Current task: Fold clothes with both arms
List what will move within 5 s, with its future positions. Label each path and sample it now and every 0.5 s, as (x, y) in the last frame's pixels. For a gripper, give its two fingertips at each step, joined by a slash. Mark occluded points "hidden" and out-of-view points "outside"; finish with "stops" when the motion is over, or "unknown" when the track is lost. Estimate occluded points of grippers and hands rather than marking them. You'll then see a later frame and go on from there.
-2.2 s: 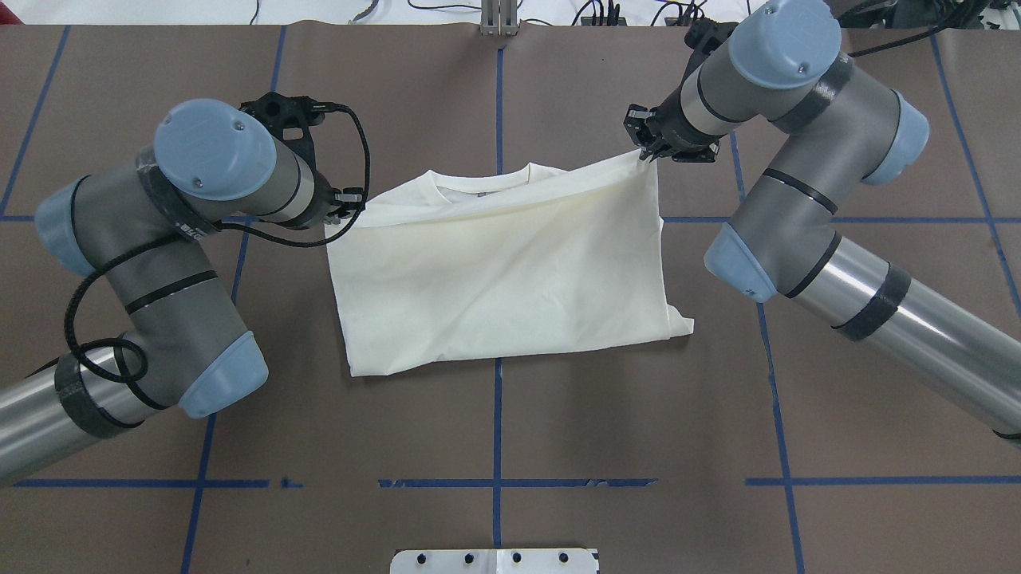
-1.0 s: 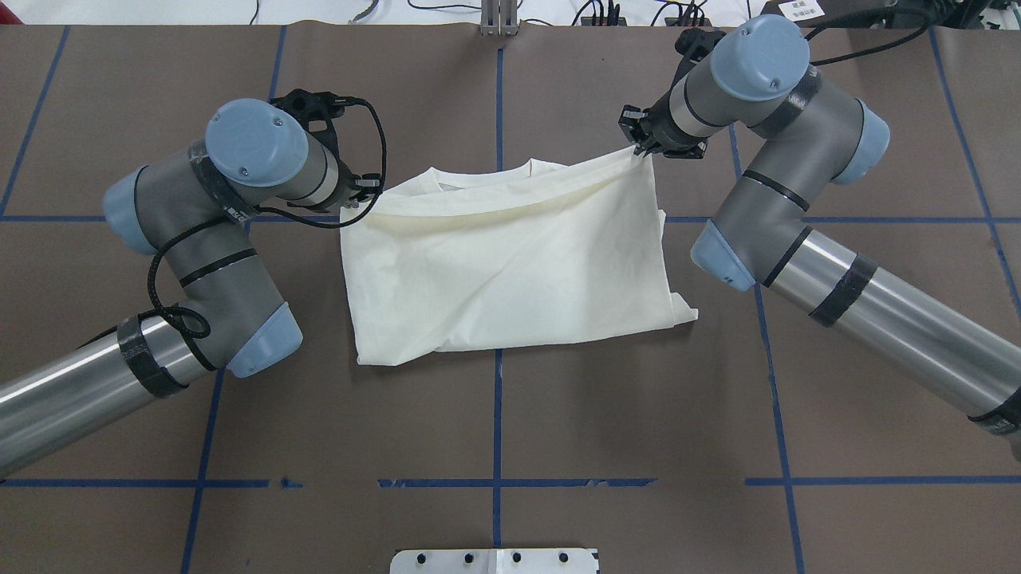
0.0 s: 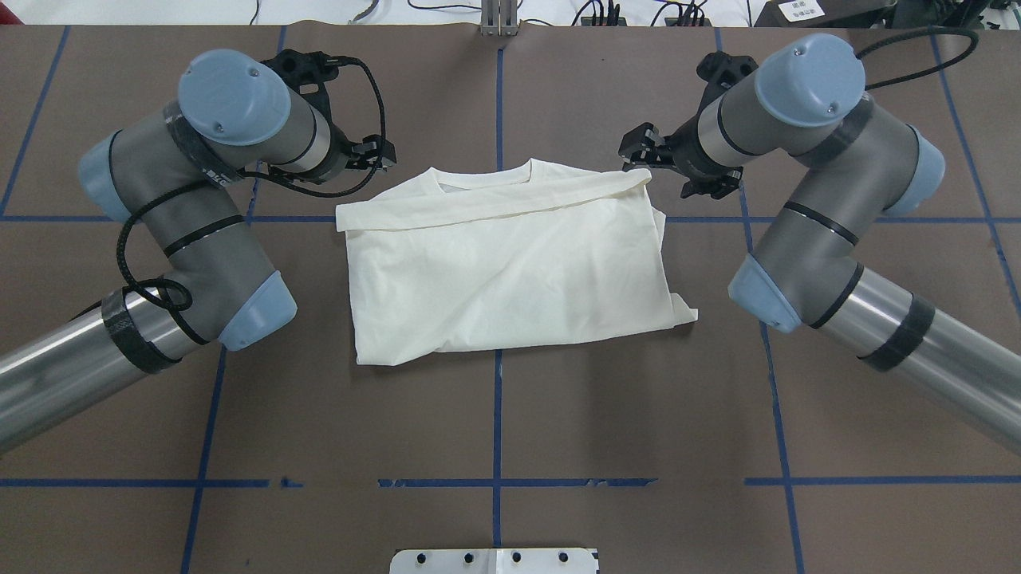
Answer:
cream T-shirt: (507, 263) (507, 263) (507, 263) (507, 263) (507, 263) (514, 270) (579, 331) (609, 371) (621, 391) stops
robot's left gripper: (322, 176)/(382, 167) (323, 173)/(384, 164) (326, 173)/(386, 164) (326, 173)/(387, 164) (326, 173)/(386, 164) (327, 174)/(387, 164) (325, 174)/(385, 165) (327, 176)/(387, 167) (368, 244)/(426, 226) (400, 358)/(453, 326) (415, 427)/(460, 398)
robot's right gripper: (627, 168)/(680, 191) (640, 252)/(695, 273) (640, 290)/(694, 313) (649, 304)/(703, 328) (656, 318)/(682, 329) (667, 325)/(669, 326) (724, 431)/(726, 432) (751, 526)/(755, 527) (701, 457)/(746, 477) (665, 339)/(726, 376) (648, 313)/(707, 350)

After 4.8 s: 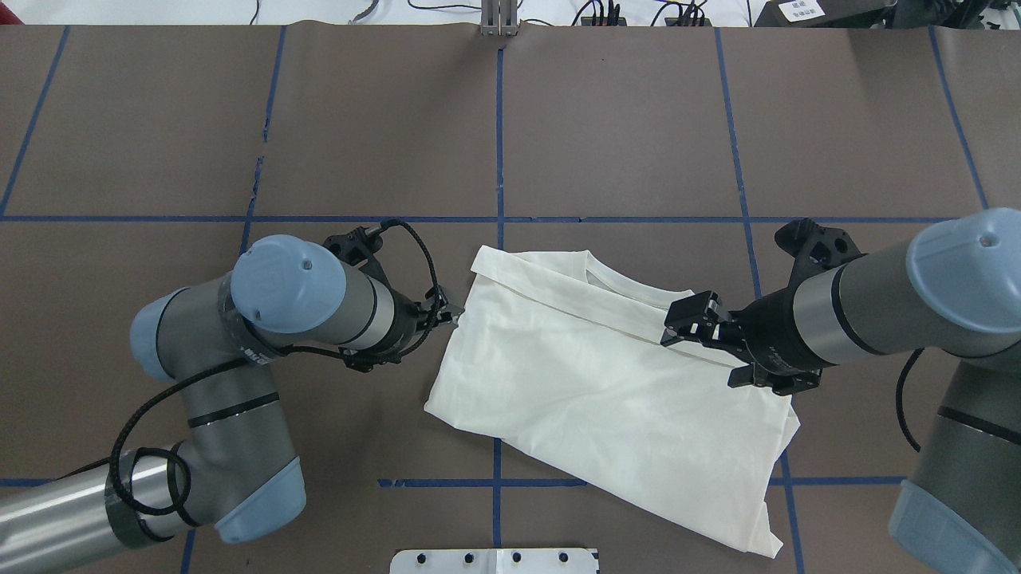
cream T-shirt: (621, 391) (621, 391) (621, 391) (621, 391) (624, 385) (545, 334) (507, 280) (504, 267) stops
robot's left gripper: (408, 402)/(455, 372) (421, 426)/(460, 402) (422, 404)/(452, 385) (435, 394)/(435, 393) (421, 336)/(421, 335) (392, 217)/(392, 217) (421, 132)/(422, 132) (448, 104)/(452, 103) (408, 81)/(452, 74) (360, 101)/(415, 99) (347, 120)/(405, 120)
robot's right gripper: (655, 319)/(715, 357) (646, 311)/(706, 349) (647, 310)/(706, 347) (648, 310)/(707, 347) (649, 310)/(708, 347) (649, 309)/(708, 346) (650, 305)/(708, 343) (652, 303)/(710, 340) (647, 296)/(705, 329) (595, 324)/(660, 341) (554, 402)/(619, 400)

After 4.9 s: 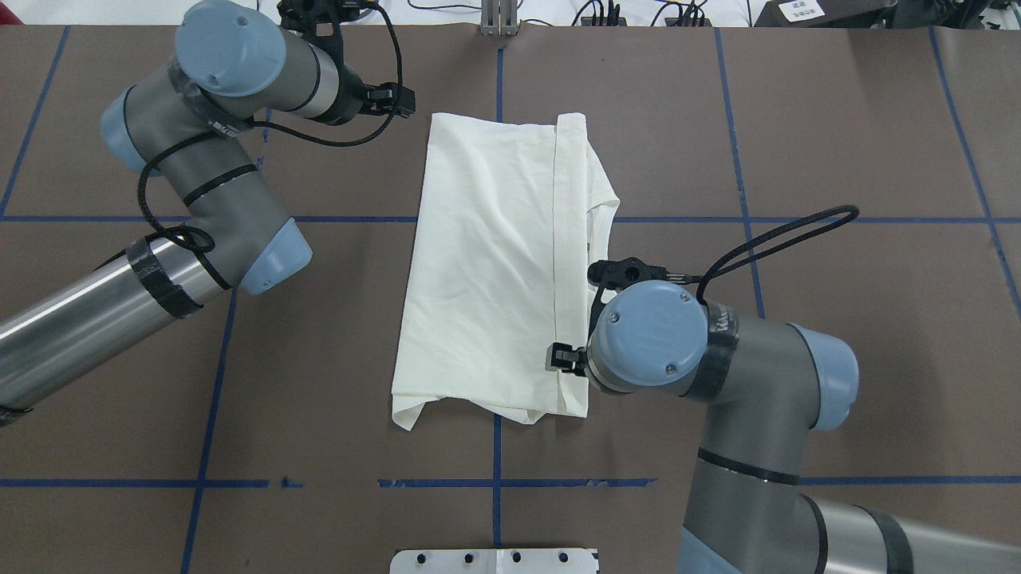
robot's left gripper: (348, 117)/(406, 116) (346, 126)/(404, 126) (350, 132)/(408, 132) (352, 136)/(409, 136) (354, 139)/(411, 140) (354, 140)/(412, 140) (358, 140)/(415, 140) (368, 153)/(426, 153) (372, 157)/(429, 157) stops
robot's right gripper: (560, 389)/(626, 391) (536, 417)/(597, 407) (548, 416)/(608, 405) (549, 409)/(610, 397) (555, 403)/(615, 391) (565, 402)/(624, 389) (578, 397)/(637, 385) (608, 383)/(667, 371) (623, 365)/(684, 353) (592, 324)/(653, 312) (564, 315)/(621, 303)

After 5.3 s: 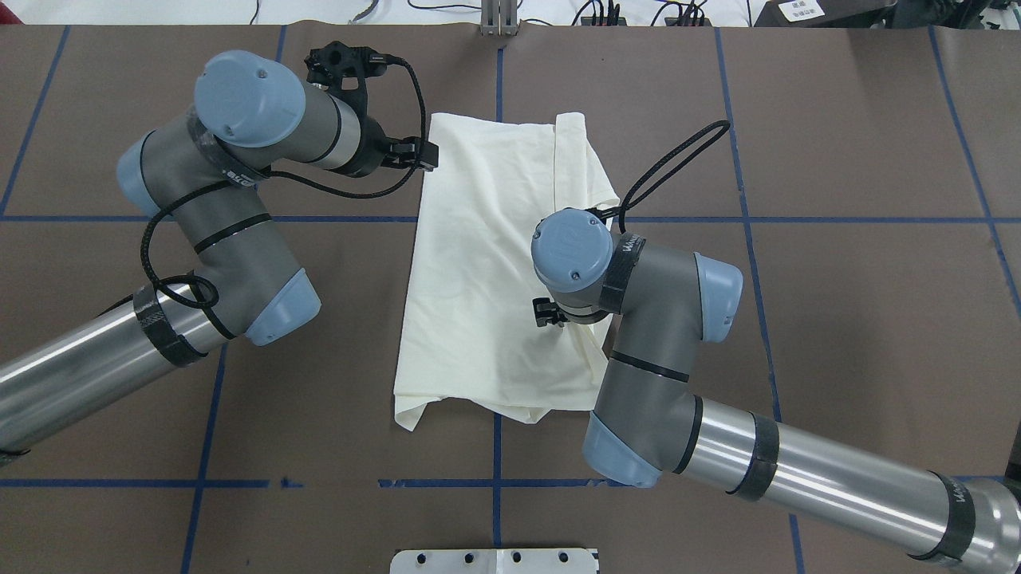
robot's left gripper: (373, 163)/(429, 164) (373, 163)/(430, 164) (376, 162)/(433, 162) (377, 161)/(434, 161) (378, 166)/(435, 167) (386, 160)/(444, 160) (388, 157)/(447, 158) (388, 157)/(446, 159) (388, 159)/(446, 160) (390, 163)/(448, 163) (404, 238)/(460, 225)
robot's right gripper: (565, 321)/(621, 309) (574, 320)/(631, 309) (593, 307)/(650, 298) (628, 306)/(686, 297) (615, 275)/(676, 267) (600, 236)/(658, 225) (588, 209)/(643, 198) (593, 211)/(646, 201) (612, 183)/(666, 174) (615, 167)/(670, 157) (617, 183)/(679, 180)

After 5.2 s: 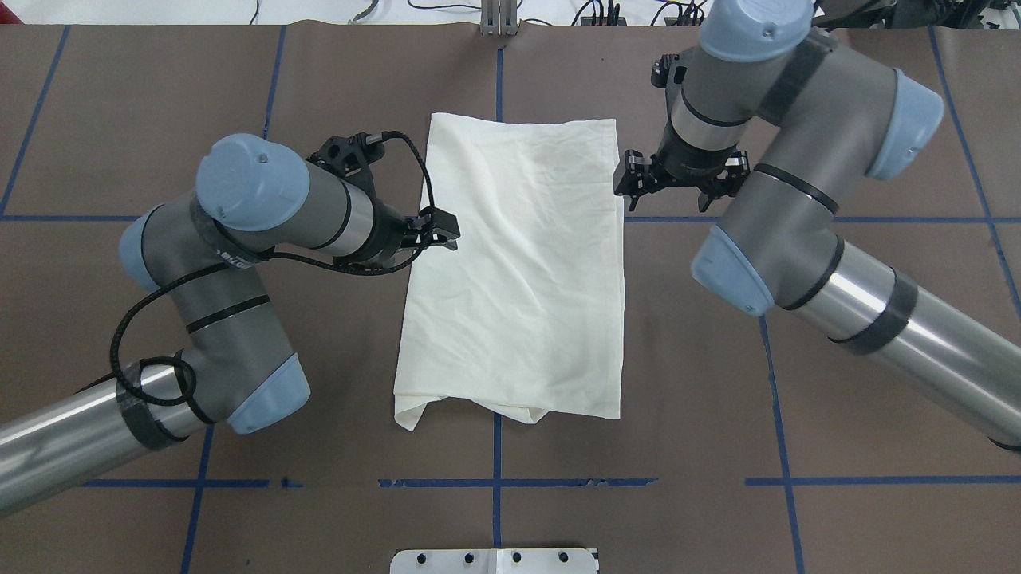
robot's left gripper: (398, 261)/(453, 242) (373, 352)/(425, 321) (384, 422)/(436, 386) (384, 422)/(432, 389) (385, 418)/(428, 389) (392, 413)/(422, 392) (406, 399)/(410, 397) (407, 404)/(409, 403) (419, 425)/(420, 424) stops
robot's right gripper: (630, 203)/(695, 203) (626, 257)/(693, 269) (616, 275)/(682, 289) (616, 276)/(682, 290) (617, 276)/(683, 290) (617, 276)/(683, 290) (618, 275)/(684, 289) (612, 281)/(677, 298) (570, 322)/(631, 350) (555, 363)/(610, 398) (556, 384)/(606, 421)

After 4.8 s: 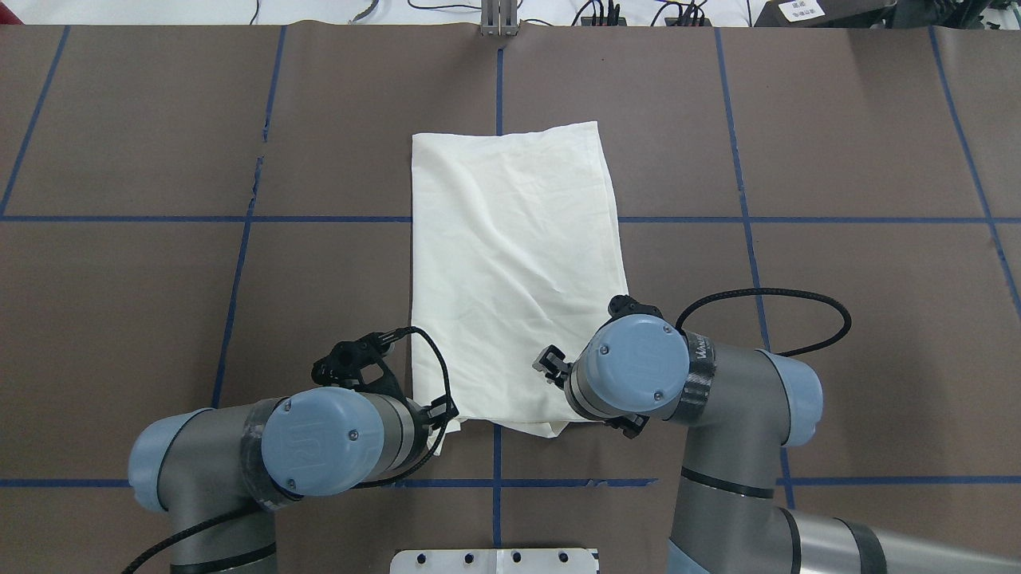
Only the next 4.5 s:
cream T-shirt: (518, 281) (518, 281) (518, 281) (518, 281) (518, 281) (520, 281) (520, 281) (520, 282) (519, 298) (520, 359)
robot's left gripper: (424, 426)/(426, 425) (426, 426)/(427, 425) (426, 424)/(427, 423) (426, 423)/(428, 422) (430, 422)/(431, 421) (429, 420)/(431, 419) (430, 420)/(432, 419) (432, 421)/(434, 420) (431, 428)/(433, 427) (421, 484)/(423, 483)
robot's right gripper: (554, 377)/(607, 415) (555, 390)/(605, 427) (550, 400)/(601, 437) (548, 400)/(598, 437) (553, 401)/(601, 436) (558, 400)/(592, 426) (566, 403)/(582, 415) (566, 401)/(568, 403) (558, 416)/(560, 417) (541, 486)/(543, 487)

